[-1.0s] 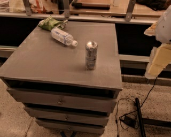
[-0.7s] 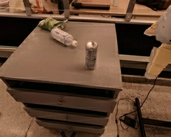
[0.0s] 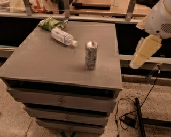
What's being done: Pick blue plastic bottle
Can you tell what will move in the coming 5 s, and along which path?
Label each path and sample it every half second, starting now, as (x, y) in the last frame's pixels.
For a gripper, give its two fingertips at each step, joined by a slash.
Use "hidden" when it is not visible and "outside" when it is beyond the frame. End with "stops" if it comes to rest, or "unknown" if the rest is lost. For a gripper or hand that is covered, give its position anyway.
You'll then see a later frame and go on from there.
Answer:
robot gripper: (134, 66)/(138, 26) (118, 52)/(129, 18) (105, 41)/(120, 11) (98, 34)/(114, 8) (94, 32)/(111, 7) (89, 30)/(105, 7) (83, 31)/(99, 10) (76, 35)/(92, 14) (70, 38)/(85, 18) (68, 40)/(82, 21) (65, 42)/(79, 24)

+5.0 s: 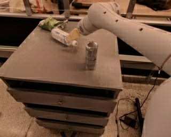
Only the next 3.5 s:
clear plastic bottle with blue and white label: (63, 37) (63, 37) (63, 37) (63, 36) (62, 35) (61, 33) (61, 28) (67, 20)
robot gripper: (65, 42)/(79, 24) (62, 41)/(76, 24) (60, 43)/(73, 26) (59, 44)/(71, 28) (61, 42)/(70, 29) (62, 40)/(69, 30) (65, 35)/(70, 25) (72, 28)/(77, 16)

